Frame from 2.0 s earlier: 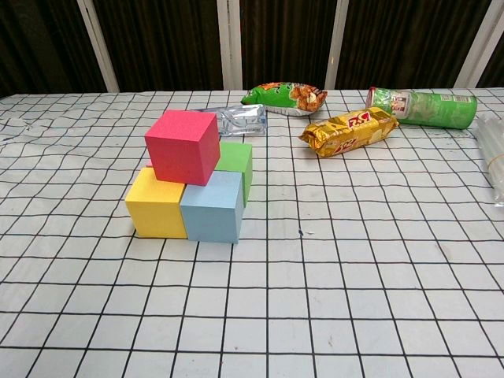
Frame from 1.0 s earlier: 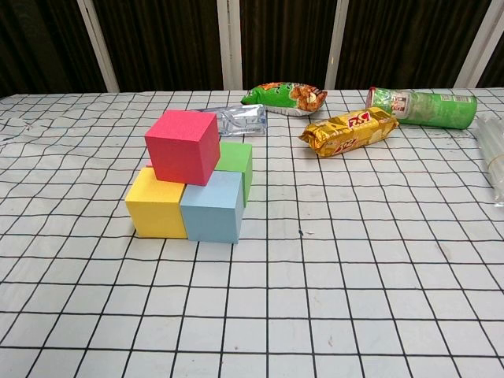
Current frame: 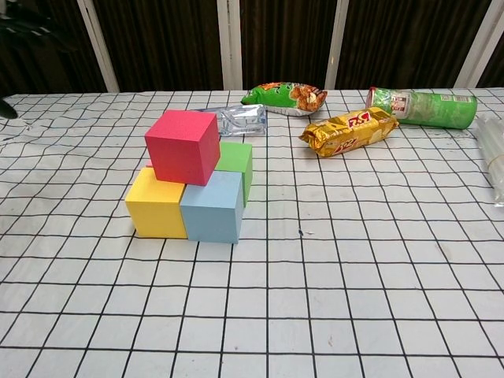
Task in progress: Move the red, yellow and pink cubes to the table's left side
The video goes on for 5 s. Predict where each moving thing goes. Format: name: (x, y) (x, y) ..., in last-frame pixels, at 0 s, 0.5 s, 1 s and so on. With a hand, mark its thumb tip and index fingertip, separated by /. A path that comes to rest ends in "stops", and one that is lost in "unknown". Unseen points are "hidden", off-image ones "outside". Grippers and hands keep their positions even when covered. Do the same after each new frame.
red cube: (184, 146) (184, 146) (184, 146) (185, 145) (172, 124) (95, 66) (28, 79) (42, 141) (49, 144) stops
five-fingered robot hand: (14, 115)/(75, 47) (106, 145)/(154, 82) (155, 155)/(196, 94) (174, 161)/(211, 111) (167, 139)/(198, 88) (90, 87)/(123, 32) (25, 97)/(55, 48) (76, 129)/(105, 69) (109, 116)/(136, 51) (72, 134)/(111, 81) (38, 194)/(87, 145)

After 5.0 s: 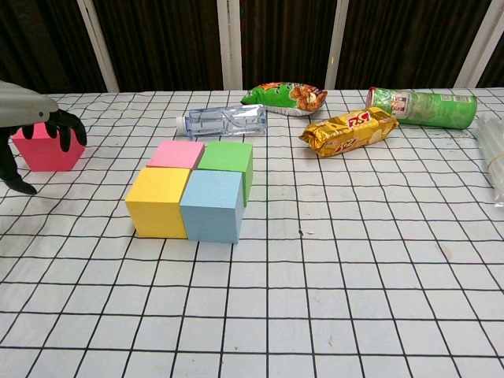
yellow cube: (160, 202) (160, 202) (213, 214) (216, 211) (211, 198) (168, 139) (100, 85) (120, 120) (123, 131) stops
pink cube: (177, 172) (177, 172) (244, 176) (254, 171) (251, 169) (242, 162) (237, 164) stops
green cube: (226, 173) (226, 173) (287, 165) (295, 162) stops
light blue cube: (213, 206) (213, 206) (265, 225) stops
five-fingered robot hand: (33, 192)/(83, 143) (103, 219)/(142, 170) (183, 235)/(224, 180) (183, 234)/(228, 176) (185, 214)/(225, 163) (144, 156)/(184, 107) (78, 99)/(113, 57) (106, 137)/(142, 76) (165, 132)/(200, 61) (188, 161)/(226, 102) (227, 180)/(259, 134)

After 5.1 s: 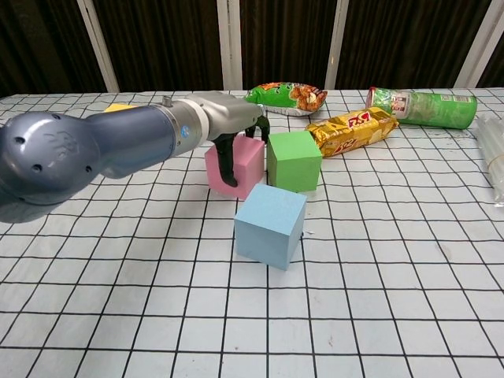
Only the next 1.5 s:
pink cube: (235, 166) (231, 143) (99, 161) (65, 176)
five-fingered robot hand: (235, 184)/(265, 140) (232, 163)/(259, 113) (96, 181)/(144, 140) (62, 181)/(129, 108)

